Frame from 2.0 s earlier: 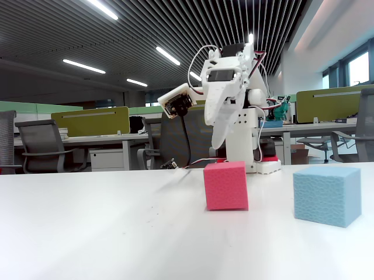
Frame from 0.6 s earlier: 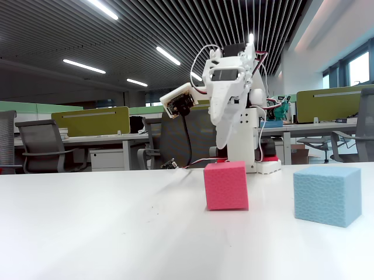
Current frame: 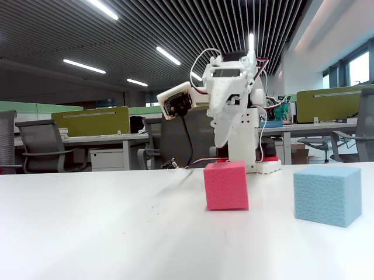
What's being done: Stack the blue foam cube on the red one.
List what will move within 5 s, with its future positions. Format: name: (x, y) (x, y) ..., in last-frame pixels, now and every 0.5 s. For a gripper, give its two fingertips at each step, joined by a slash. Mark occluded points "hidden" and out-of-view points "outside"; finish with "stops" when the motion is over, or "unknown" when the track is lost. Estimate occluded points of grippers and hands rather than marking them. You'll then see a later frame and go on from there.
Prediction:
blue foam cube: (327, 196) (327, 196) (327, 196) (327, 196) (327, 196) (327, 196) (327, 196) (325, 197) (325, 192) (325, 181) (327, 70)
white robot gripper: (215, 113)/(219, 146) (233, 133)/(233, 160) (254, 79)/(260, 129) (283, 38)/(296, 108) (303, 111)/(334, 145) (309, 158)/(343, 172) (318, 180)/(345, 183) (312, 188)/(337, 186) (309, 187)/(332, 183) (311, 176)/(331, 173) (319, 54)/(317, 69)

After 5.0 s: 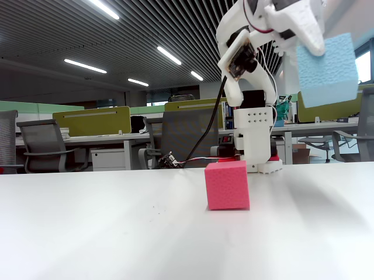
blue foam cube: (327, 70) (279, 66) (243, 91) (229, 115) (229, 132) (226, 144) (225, 147) (222, 147) stops
white robot gripper: (319, 54)/(317, 69) (278, 46)/(273, 61) (240, 79)/(244, 89) (225, 107)/(233, 113) (224, 126)/(232, 129) (222, 139)/(229, 140) (219, 142)/(228, 143) (213, 130)/(226, 137) (216, 91)/(227, 116) (217, 64)/(226, 100) (209, 78)/(221, 117)

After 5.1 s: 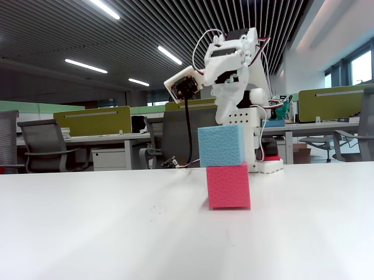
white robot gripper: (207, 83)/(220, 122) (208, 112)/(218, 140) (209, 124)/(218, 147) (211, 123)/(219, 147) (213, 123)/(220, 147) (214, 123)/(221, 147) (215, 123)/(221, 148) (215, 123)/(221, 148) (215, 123)/(221, 148) (215, 124)/(221, 148) (216, 126)/(221, 148)

